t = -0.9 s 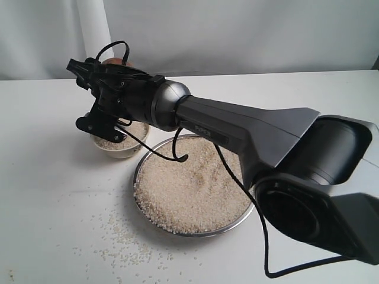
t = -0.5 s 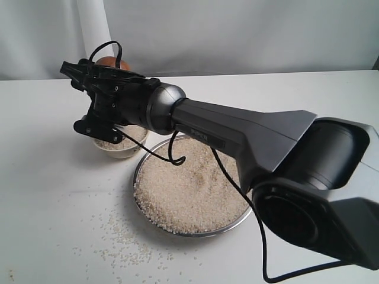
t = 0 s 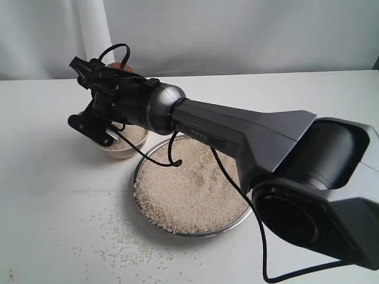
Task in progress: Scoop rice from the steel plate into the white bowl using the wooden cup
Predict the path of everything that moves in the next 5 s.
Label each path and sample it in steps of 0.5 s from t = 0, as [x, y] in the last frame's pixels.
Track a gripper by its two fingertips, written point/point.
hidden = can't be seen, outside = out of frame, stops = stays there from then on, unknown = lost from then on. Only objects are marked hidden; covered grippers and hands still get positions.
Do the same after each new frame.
wooden cup: [117, 82] hidden hidden hidden [248, 59] [310, 95] [306, 121] [303, 141] [303, 146] stops
robot's right gripper: [130, 97]/[99, 75] [111, 93]/[112, 55] [101, 100]/[114, 65] [85, 50]/[122, 28] [218, 62]/[255, 45] [280, 90]/[316, 83] [278, 122]/[311, 117] [278, 140]/[310, 133] stops

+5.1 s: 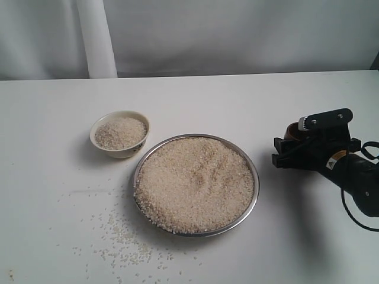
robot's right gripper: [277, 143]/[311, 136] [273, 142]/[316, 133] [275, 104]/[323, 93] [298, 106]/[298, 106] [328, 83]/[328, 83] [350, 61]/[350, 61] outside outside outside stops

